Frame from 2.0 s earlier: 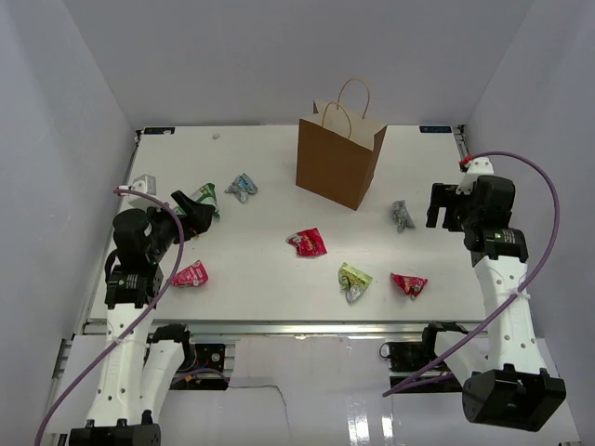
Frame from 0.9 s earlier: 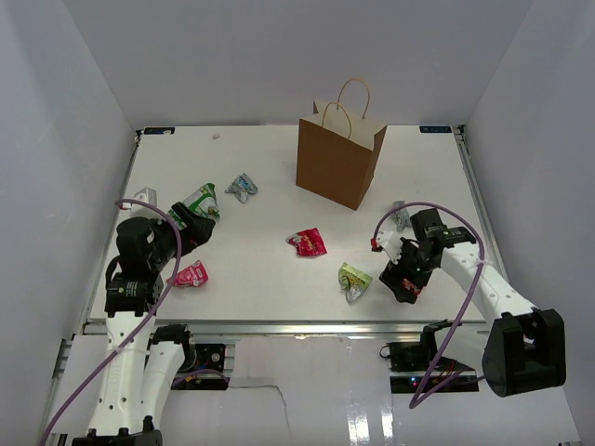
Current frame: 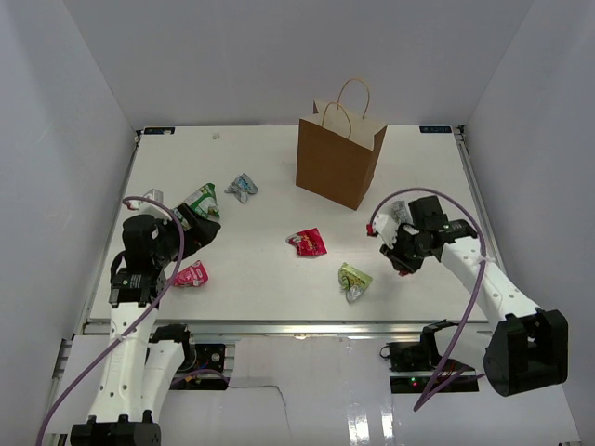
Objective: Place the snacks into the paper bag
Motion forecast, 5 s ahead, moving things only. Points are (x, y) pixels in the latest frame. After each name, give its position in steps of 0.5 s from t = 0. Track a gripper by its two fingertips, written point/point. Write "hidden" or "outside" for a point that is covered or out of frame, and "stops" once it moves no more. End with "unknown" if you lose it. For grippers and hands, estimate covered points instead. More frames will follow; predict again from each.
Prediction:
small red snack packet: (402, 265) (369, 110) (362, 124) hidden hidden hidden hidden hidden hidden hidden hidden
red snack packet: (308, 242) (308, 242) (308, 242) (308, 242) (308, 243) (309, 244) (313, 255) (323, 257) (329, 249) (355, 165) (366, 117)
robot's left gripper: (196, 237)/(218, 224) (208, 241)/(228, 229) (219, 247)/(237, 235) (265, 254)/(287, 244) (287, 247)/(309, 239) (297, 247)/(304, 244) (302, 257)/(306, 256) (315, 255)/(318, 256) (309, 253)/(326, 254) (268, 229)/(294, 227) (227, 248)/(255, 239)
robot's right gripper: (395, 267)/(397, 262) (361, 113)/(365, 109) (352, 125)/(365, 118) (383, 132)/(403, 120) (391, 239)/(407, 223) (384, 250)/(395, 231) (359, 275)/(362, 249) (323, 249)/(336, 246) (324, 244)/(324, 244) (349, 166)/(349, 166) (370, 95)/(370, 95)

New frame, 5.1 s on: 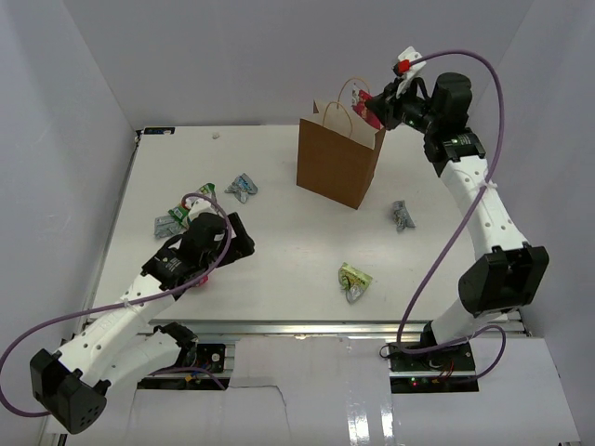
pink-red snack packet: (190, 275) (190, 275) (191, 272) (199, 259) (241, 254) (295, 259) (306, 256) (314, 240) (340, 170) (374, 96) hidden
robot's left gripper: (223, 251)/(252, 241) (199, 271)/(225, 253) (180, 289)/(188, 260) (187, 270)/(187, 268) (235, 245)/(236, 243) (296, 255)/(297, 254) (303, 256)/(304, 255) (296, 244)/(306, 232) (238, 198)/(254, 190) (218, 216)/(239, 210) (216, 227)/(236, 220)
robot's right gripper: (366, 102)/(367, 101) (360, 124)/(377, 110) (370, 221)/(385, 204) (370, 226)/(384, 208) (351, 280)/(343, 246) (310, 281)/(296, 254) (306, 262)/(305, 260) (308, 254)/(308, 254) (345, 162)/(345, 162) (367, 102)/(368, 102) (356, 131)/(376, 114)

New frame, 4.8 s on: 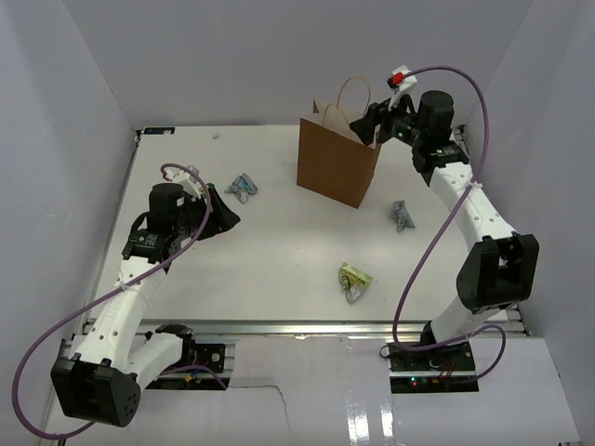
silver snack packet: (402, 216) (402, 216) (402, 216) (397, 193) (383, 134) (357, 120) hidden hidden hidden hidden hidden
silver and blue snack packet: (242, 188) (242, 188) (242, 188) (242, 188) (242, 188) (242, 188) (242, 188) (242, 188) (243, 189) (272, 224) (303, 268)
robot's left gripper: (218, 224)/(238, 217) (205, 234)/(227, 224) (206, 237)/(227, 226) (210, 245)/(231, 234) (228, 238)/(246, 229) (235, 240)/(252, 231) (240, 226)/(253, 212) (236, 198)/(251, 185) (235, 196)/(241, 191) (267, 226)/(268, 225) (302, 277)/(303, 277)
robot's right gripper: (350, 124)/(367, 114) (383, 160)/(409, 148) (394, 213)/(419, 211) (399, 217)/(400, 217) (379, 146)/(379, 146) (358, 126)/(361, 124) (365, 136)/(381, 123) (369, 229)/(384, 211) (372, 232)/(387, 214) (356, 268)/(355, 238) (329, 279)/(312, 252)

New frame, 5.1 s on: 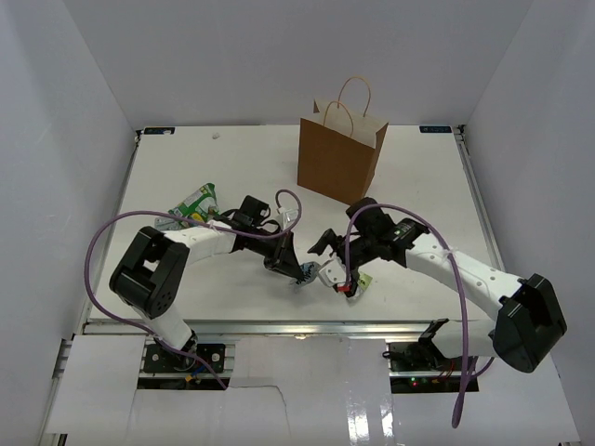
silver and blue snack packet: (306, 273) (306, 275) (307, 276) (347, 172) (366, 104) hidden hidden hidden hidden hidden hidden
robot's left gripper: (302, 277)/(303, 277) (305, 277)/(305, 276) (304, 266)/(311, 264) (273, 206)/(296, 214) (268, 220)/(290, 218) (300, 256)/(321, 247) (330, 275)/(350, 268) (345, 289)/(351, 287) (345, 287)/(348, 286) (350, 281)/(353, 280) (342, 277)/(351, 273)
robot's right gripper: (326, 280)/(308, 253) (316, 274)/(306, 262) (315, 268)/(314, 266) (347, 200)/(348, 198) (366, 113)/(367, 112) (355, 126)/(373, 119) (377, 201)/(399, 180) (380, 231)/(399, 209) (378, 305)/(371, 271) (366, 298)/(356, 269) (353, 275)/(353, 273)

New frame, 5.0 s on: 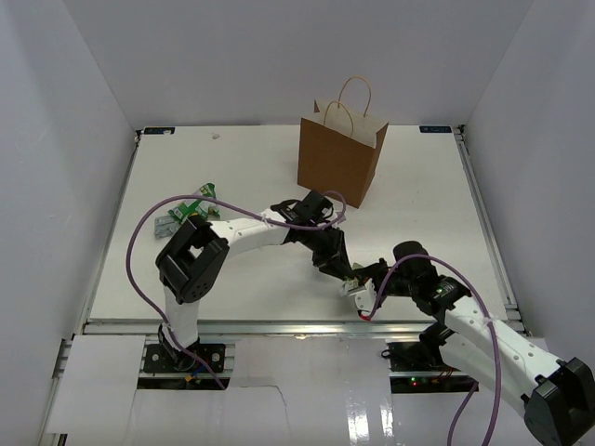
lime green snack packet: (353, 281) (346, 237) (372, 113) (363, 100) hidden hidden hidden hidden hidden hidden hidden
large green and yellow candy bag: (196, 208) hidden hidden hidden hidden (196, 208) (197, 208) (223, 217) (273, 244) (290, 271) (290, 279)
robot's left gripper: (347, 279)/(353, 276) (303, 224)/(318, 215) (242, 210)/(269, 202) (239, 221)/(266, 211) (233, 230)/(258, 216) (201, 200)/(227, 199) (200, 206)/(218, 210) (220, 202)/(223, 203) (267, 249)/(269, 249) (283, 269)/(285, 270) (286, 270)/(288, 271)
robot's right gripper: (353, 274)/(353, 273) (346, 259)/(346, 257) (371, 97)/(373, 97) (355, 117)/(363, 115) (366, 125)/(384, 114) (379, 214)/(390, 196) (378, 227)/(388, 208) (371, 255)/(373, 229) (331, 273)/(320, 242) (302, 267)/(287, 239) (304, 284)/(285, 261)

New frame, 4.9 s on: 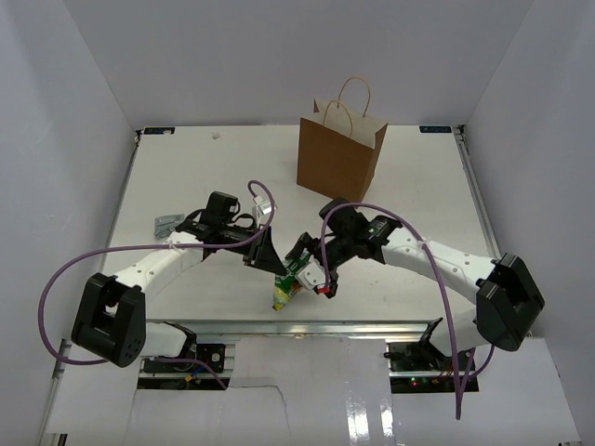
large green and yellow candy bag: (291, 279) (288, 281) (290, 259) (310, 167) (342, 62) (349, 95) hidden hidden hidden hidden hidden
silver snack packet: (168, 226) (168, 226) (168, 226) hidden hidden hidden hidden (168, 226) (173, 225) (195, 227) (251, 238)
robot's left gripper: (285, 272)/(287, 272) (288, 268)/(290, 269) (267, 224)/(281, 231) (231, 212)/(256, 215) (224, 219)/(250, 219) (224, 223)/(251, 222) (222, 227)/(250, 221) (179, 238)/(201, 217) (160, 242)/(168, 222) (177, 230)/(179, 228) (270, 241)/(272, 240)
robot's right gripper: (306, 284)/(285, 259) (294, 276)/(292, 273) (298, 262)/(298, 262) (333, 131)/(333, 131) (354, 65)/(354, 65) (361, 97)/(361, 97) (357, 115)/(368, 108) (379, 122)/(397, 106) (374, 226)/(388, 207) (368, 239)/(377, 215) (313, 239)/(325, 224)

